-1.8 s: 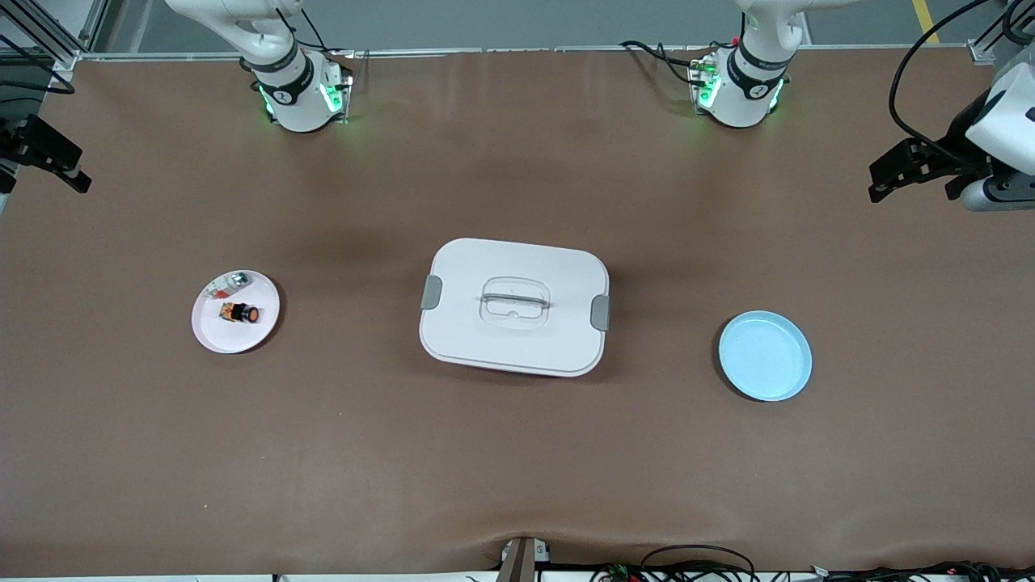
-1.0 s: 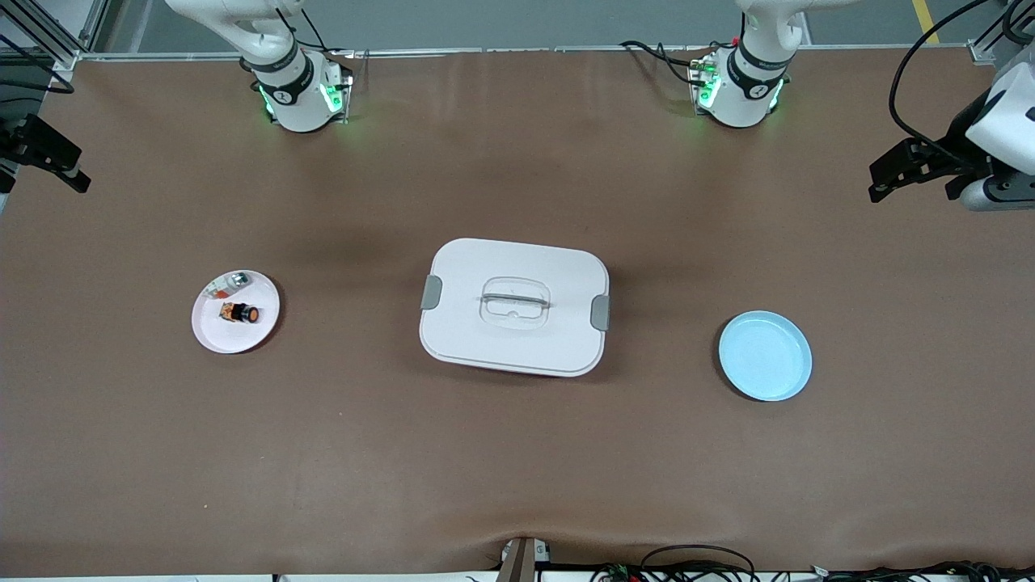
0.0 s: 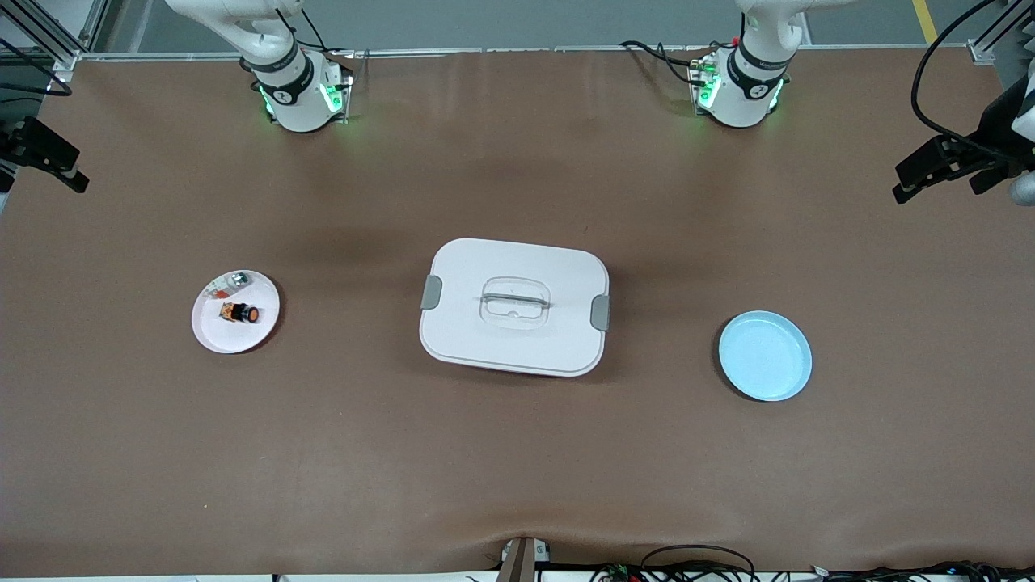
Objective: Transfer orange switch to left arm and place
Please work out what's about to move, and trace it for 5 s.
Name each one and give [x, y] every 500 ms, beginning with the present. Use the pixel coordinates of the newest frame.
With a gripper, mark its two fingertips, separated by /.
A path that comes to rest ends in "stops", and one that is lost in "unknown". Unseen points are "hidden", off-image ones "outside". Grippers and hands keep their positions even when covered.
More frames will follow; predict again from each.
robot's right gripper: [14, 187]/[84, 188] [43, 195]/[108, 196] [117, 256]/[171, 257] [175, 280]/[221, 280] [195, 301]/[238, 303] [205, 306]/[247, 308] [209, 315]/[250, 317] [217, 313]/[257, 315] [219, 312]/[257, 314] [225, 313]/[255, 314] [217, 306]/[248, 308]

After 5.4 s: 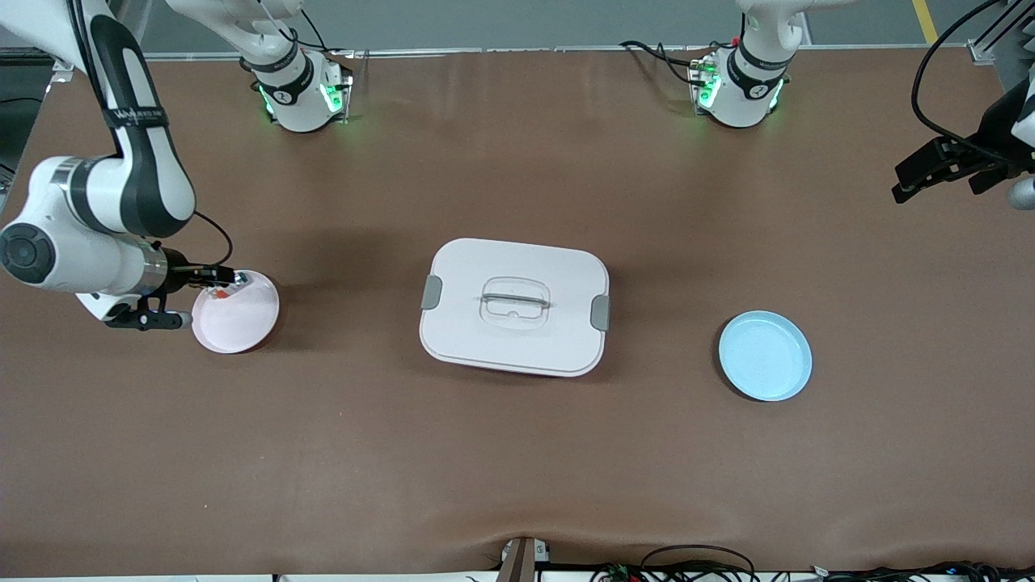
orange and black switch: [222, 276] [251, 245] [325, 213] [431, 183] [525, 157] [550, 156] [572, 155] stops
robot's left gripper: [899, 197]/[969, 189] [898, 197]/[969, 188] [898, 196]/[968, 188] [878, 197]/[948, 192] [778, 183]/[840, 190] [707, 155]/[759, 170] [634, 133]/[682, 156] [583, 134]/[624, 156] [571, 144]/[608, 165] [563, 146]/[595, 165] [558, 151]/[583, 166]
robot's right gripper: [195, 276]/[229, 277] [209, 237]/[248, 244] [305, 187]/[342, 206] [423, 148]/[452, 176] [523, 140]/[545, 173] [561, 146]/[577, 182] [577, 147]/[592, 183] stops

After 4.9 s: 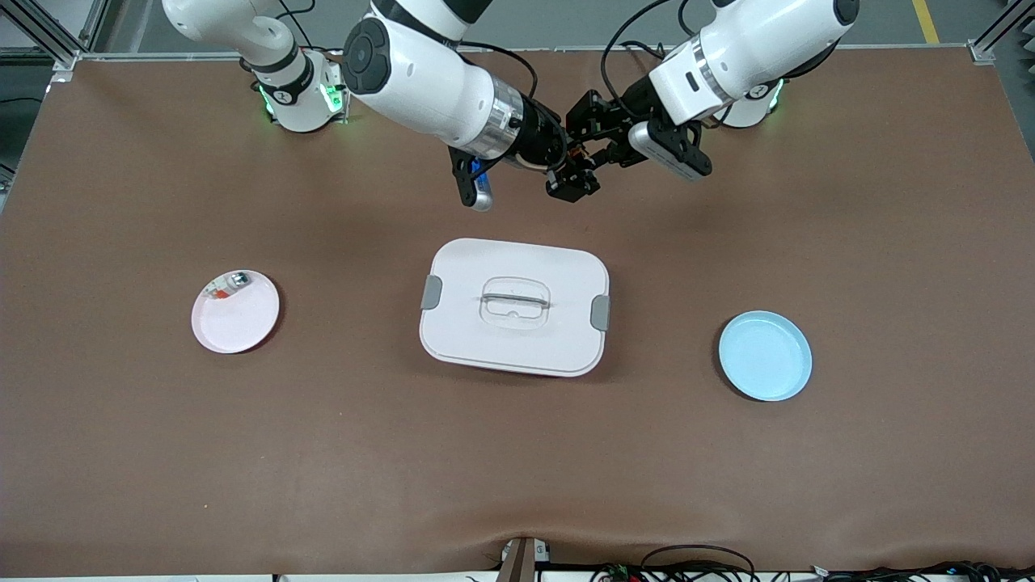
orange and black switch: [577, 155] [578, 160] [582, 171] [589, 190] [651, 227] [738, 263] [771, 298] [784, 329] [782, 343] [773, 348] [770, 350]
robot's left gripper: [557, 150]/[585, 166] [562, 158]/[579, 168] [562, 160]/[579, 170] [572, 171]/[587, 181] [640, 210]/[656, 220] [732, 247]/[746, 260] [779, 285]/[789, 300] [802, 324]/[807, 340] [789, 340]/[792, 355] [783, 343]/[785, 358] [778, 345]/[780, 360]
robot's right gripper: [581, 151]/[595, 187] [581, 154]/[595, 191] [581, 156]/[595, 193] [579, 144]/[597, 192] [575, 143]/[593, 193] [536, 125]/[557, 177] [451, 108]/[482, 151] [350, 131]/[392, 156] [220, 170]/[273, 177] [103, 194]/[164, 195] [39, 223]/[105, 228]

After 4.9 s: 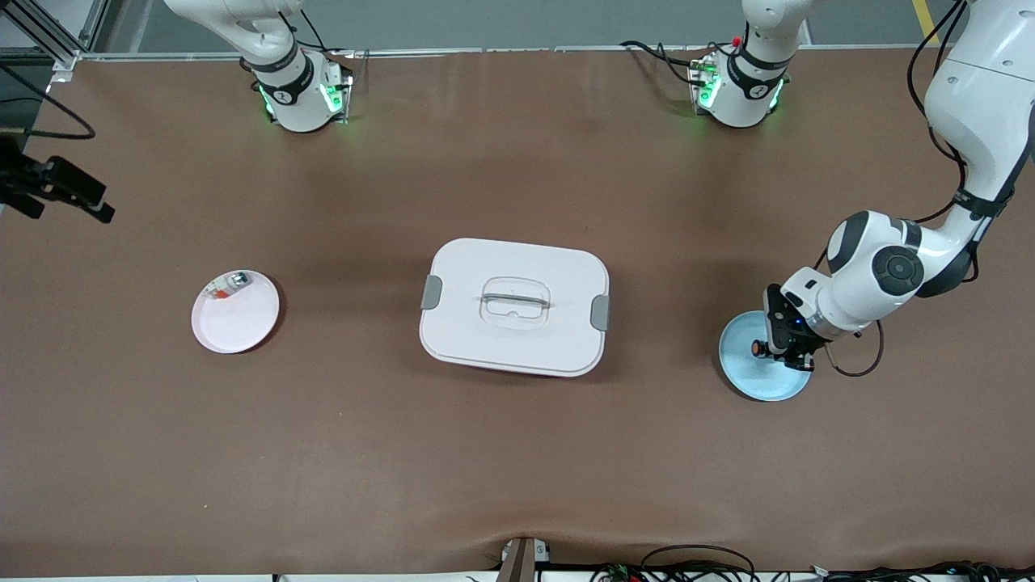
robot's left gripper: [778, 345]/[780, 359] [781, 347]/[784, 364] [794, 343]/[803, 385] [820, 330]/[838, 375] [851, 318]/[882, 364] [862, 304]/[915, 339] [846, 291]/[909, 301] [855, 278]/[924, 282] [877, 242]/[952, 241] [868, 200]/[940, 199] [877, 179]/[948, 178]
robot's right gripper: [43, 214]/[109, 219] [37, 247]/[106, 247] [46, 221]/[113, 221] [47, 196]/[114, 199] [41, 194]/[108, 197] stops

